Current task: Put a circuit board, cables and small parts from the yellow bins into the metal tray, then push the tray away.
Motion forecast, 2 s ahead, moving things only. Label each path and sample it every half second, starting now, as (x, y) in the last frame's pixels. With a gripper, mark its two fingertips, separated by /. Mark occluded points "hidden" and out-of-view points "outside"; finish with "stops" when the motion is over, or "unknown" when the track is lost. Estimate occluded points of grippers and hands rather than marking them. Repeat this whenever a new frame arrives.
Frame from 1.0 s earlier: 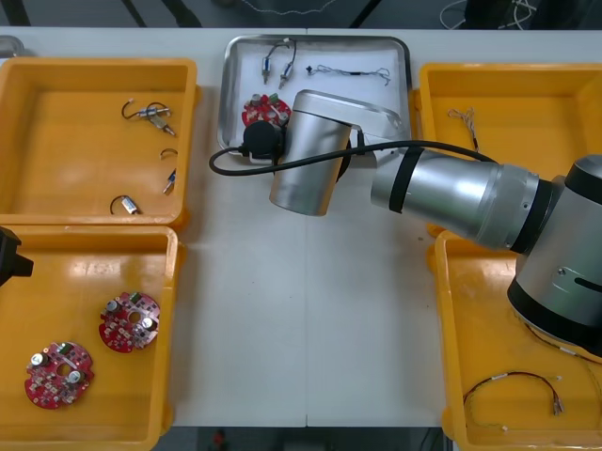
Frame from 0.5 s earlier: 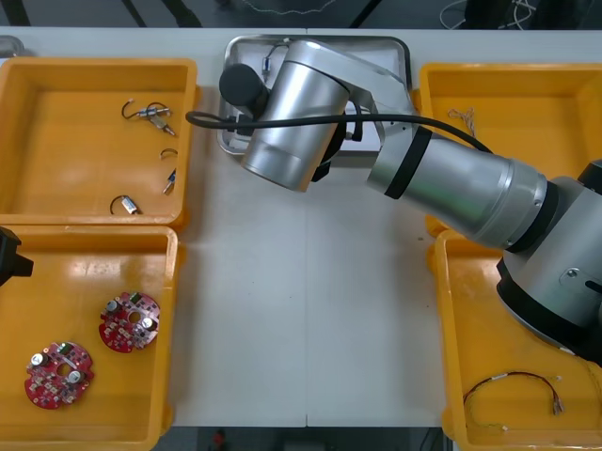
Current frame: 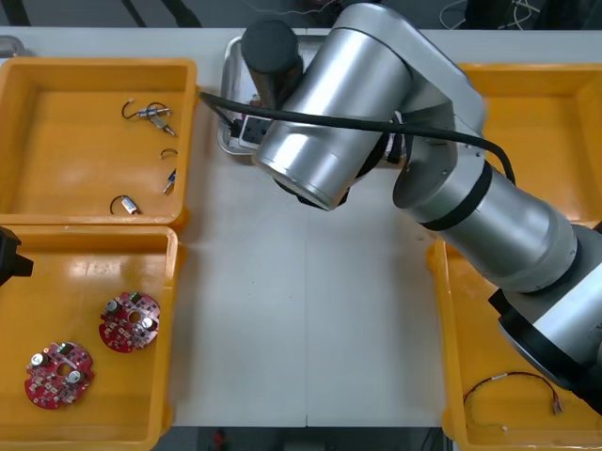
right gripper: (305, 162)/(312, 143) (359, 180)/(363, 162) (439, 194)/(438, 179) (536, 223)/(535, 208) (570, 261)/(568, 246)

